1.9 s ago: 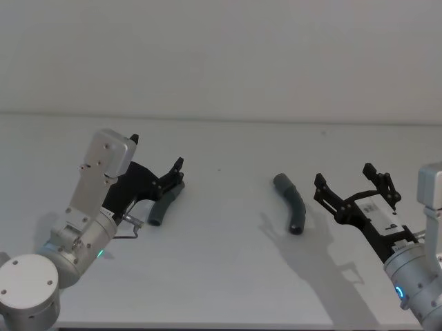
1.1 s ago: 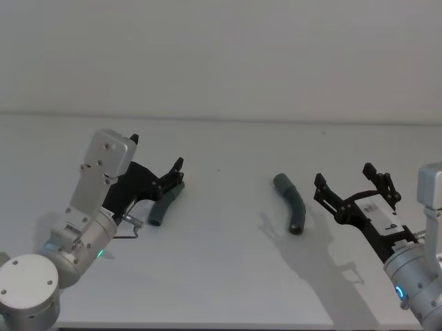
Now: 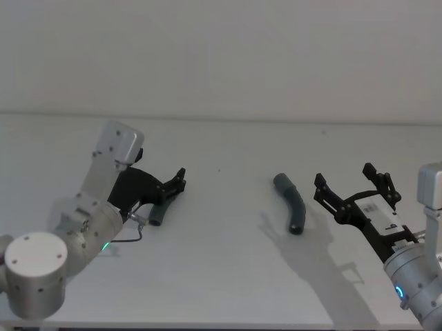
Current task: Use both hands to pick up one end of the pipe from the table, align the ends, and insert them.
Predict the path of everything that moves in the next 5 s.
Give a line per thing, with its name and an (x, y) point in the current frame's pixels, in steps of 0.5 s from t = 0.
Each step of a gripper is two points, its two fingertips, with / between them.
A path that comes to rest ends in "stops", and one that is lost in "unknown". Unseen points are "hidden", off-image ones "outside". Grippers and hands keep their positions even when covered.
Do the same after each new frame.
gray hose with white connector: (166, 201) (166, 201) (166, 201) (166, 200) (166, 198) (166, 197) (166, 199) (163, 198) (159, 196) stops
robot's left gripper: (139, 159)/(179, 180) (141, 163)/(179, 181) (149, 165)/(185, 184) (149, 173)/(184, 193) (145, 179)/(180, 198) (146, 182)/(180, 200) (145, 186)/(179, 203) (153, 187)/(174, 198) (157, 189)/(169, 195) stops
robot's right gripper: (312, 184)/(358, 173) (312, 184)/(358, 173) (312, 184)/(358, 173) (312, 184)/(358, 173) (312, 184)/(358, 173) (312, 184)/(358, 173) (312, 184)/(358, 173) (312, 184)/(358, 173) (312, 184)/(357, 172) (295, 174)/(340, 161) (282, 176)/(325, 164)

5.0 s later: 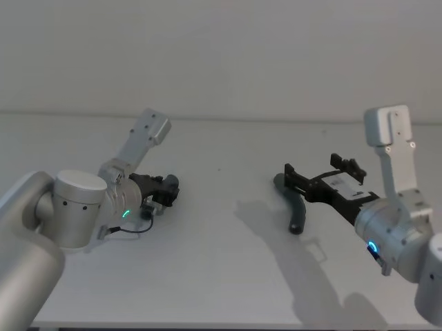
robot's right gripper: (282, 176)/(325, 164) (274, 186)/(316, 175) (273, 192)/(314, 181) (276, 202)/(316, 190) (273, 208)/(312, 197) (271, 211)/(309, 201) (269, 213)/(307, 204) (267, 214)/(305, 204) (272, 213)/(298, 206) (280, 211)/(291, 208) (280, 211)/(291, 208)

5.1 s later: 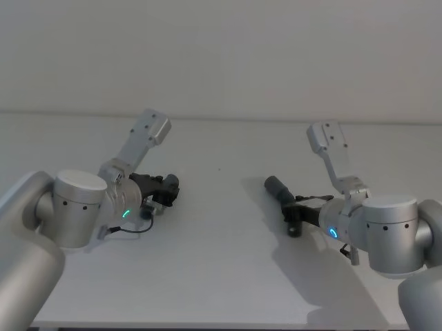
gray hose with white connector: (159, 196) (171, 184) (188, 167) (195, 163) (196, 166) (197, 169) (199, 173) (203, 177) (205, 175) stops
gray hose with wide socket: (287, 204) (290, 195) (297, 175) (303, 177) (307, 194) (309, 204) (310, 209) (307, 202) (302, 193) (297, 186) (295, 184)
robot's left gripper: (157, 189)/(170, 195) (169, 177)/(181, 184) (190, 157)/(201, 165) (199, 157)/(209, 167) (200, 162)/(208, 173) (203, 161)/(209, 174) (207, 167)/(212, 180) (212, 171)/(216, 185) (215, 173)/(219, 187) stops
robot's right gripper: (280, 211)/(291, 208) (284, 202)/(294, 199) (291, 179)/(302, 175) (296, 177)/(306, 171) (301, 198)/(307, 189) (305, 215)/(309, 205) (305, 215)/(309, 205) (301, 210)/(305, 200) (296, 203)/(301, 194) (292, 196)/(296, 186) (289, 195)/(294, 185)

